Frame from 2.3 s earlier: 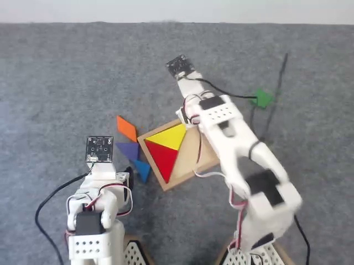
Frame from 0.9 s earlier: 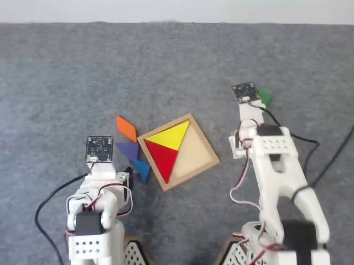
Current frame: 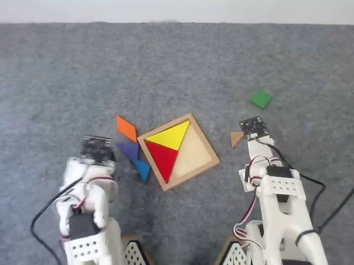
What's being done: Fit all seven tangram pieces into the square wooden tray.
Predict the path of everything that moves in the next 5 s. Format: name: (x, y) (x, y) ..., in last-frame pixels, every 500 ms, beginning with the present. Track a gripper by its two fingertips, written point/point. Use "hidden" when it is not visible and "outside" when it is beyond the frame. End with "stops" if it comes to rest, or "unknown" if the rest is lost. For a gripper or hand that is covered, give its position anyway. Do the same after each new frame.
orange parallelogram: (127, 129) (127, 129) (127, 129) (119, 131) (115, 135) (114, 136) (114, 136) (114, 136) (114, 136) (114, 134) (112, 130)
left gripper: (87, 162)/(113, 160) (83, 137)/(111, 133) (112, 127)/(136, 125) (108, 130)/(130, 127) (103, 137)/(124, 138) (101, 127)/(123, 129) (104, 128)/(125, 130) (104, 133)/(125, 133) (103, 137)/(125, 134) (107, 134)/(128, 132) (112, 125)/(126, 124)

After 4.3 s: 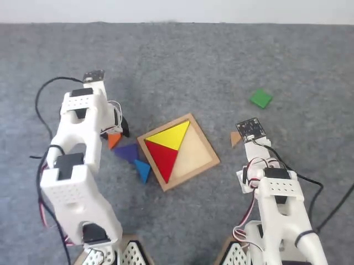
orange parallelogram: (114, 136) (113, 132) (110, 130) (110, 131) (111, 131) (118, 130) (117, 131) (118, 131) (127, 126) (137, 120) (167, 130)
left gripper: (105, 138)/(128, 136) (110, 129)/(127, 128) (126, 116)/(138, 115) (102, 128)/(122, 128) (103, 128)/(120, 128) (111, 123)/(124, 122) (110, 125)/(129, 124) (111, 130)/(129, 129) (120, 126)/(137, 126) (130, 118)/(147, 120) (160, 129)/(177, 130)

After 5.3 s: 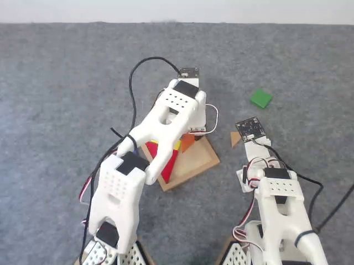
left gripper: (180, 138)/(197, 139) (180, 134)/(201, 133) (180, 124)/(209, 122) (143, 136)/(170, 137) (105, 148)/(131, 152) (98, 149)/(124, 148) (85, 150)/(111, 145) (83, 151)/(109, 145) (84, 155)/(110, 149) stops
right gripper: (256, 177)/(262, 174) (256, 177)/(262, 174) (256, 177)/(262, 174) (256, 176)/(262, 174) (256, 176)/(262, 173) (257, 132)/(267, 131) (247, 122)/(260, 120) (234, 134)/(249, 138) (230, 134)/(244, 145) stops

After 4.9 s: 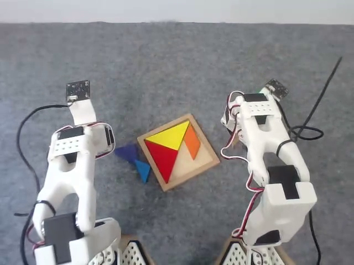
right gripper: (231, 132)/(245, 144) (227, 127)/(242, 140) (228, 129)/(242, 142) (227, 132)/(241, 144) (221, 135)/(237, 143) (223, 131)/(241, 139) (226, 131)/(241, 141) (228, 132)/(240, 141) (223, 134)/(233, 141) (192, 145)/(203, 142) (182, 157)/(192, 152)

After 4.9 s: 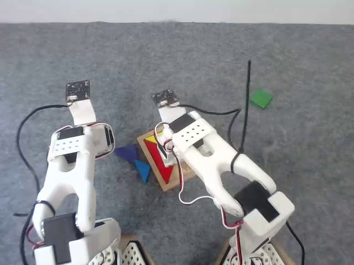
orange parallelogram: hidden hidden hidden (194, 136) hidden hidden hidden (189, 123) (188, 125) (186, 135) hidden
small tan triangle: hidden hidden hidden hidden hidden hidden hidden (184, 132) (182, 134) (178, 142) (176, 144)
square wooden tray: (178, 152) (179, 151) (179, 150) (180, 149) (180, 148) (180, 144) (180, 140) (180, 140) (178, 142) (170, 148) (169, 149)
large red triangle: (163, 158) (164, 158) (165, 158) (166, 157) (167, 157) (168, 154) (169, 151) (169, 151) (166, 152) (156, 153) (153, 153)
large yellow triangle: (170, 136) (170, 136) (170, 135) (170, 135) (170, 134) (169, 132) (167, 129) (167, 129) (166, 130) (164, 132) (163, 132)
right gripper: (181, 157)/(191, 151) (185, 160)/(195, 153) (189, 163)/(198, 156) (192, 163)/(200, 156) (190, 155)/(199, 149) (188, 145)/(196, 140) (194, 133)/(201, 129) (213, 126)/(220, 124) (214, 132)/(221, 129) (210, 152)/(217, 149) (198, 157)/(204, 153)

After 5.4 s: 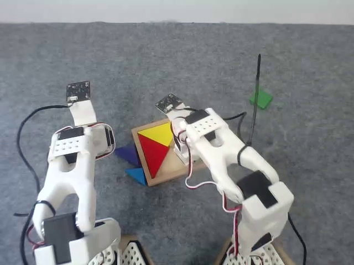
small tan triangle: (176, 144) (173, 137) stops
large yellow triangle: (163, 132) (158, 128) stops
right gripper: (188, 156)/(194, 152) (181, 146)/(187, 141) (198, 132)/(205, 128) (243, 110)/(255, 106) (256, 106)/(269, 96) (255, 107)/(269, 96) (255, 107)/(269, 96) (257, 106)/(269, 97) (257, 110)/(269, 101) (239, 108)/(252, 100) (203, 163)/(214, 152)

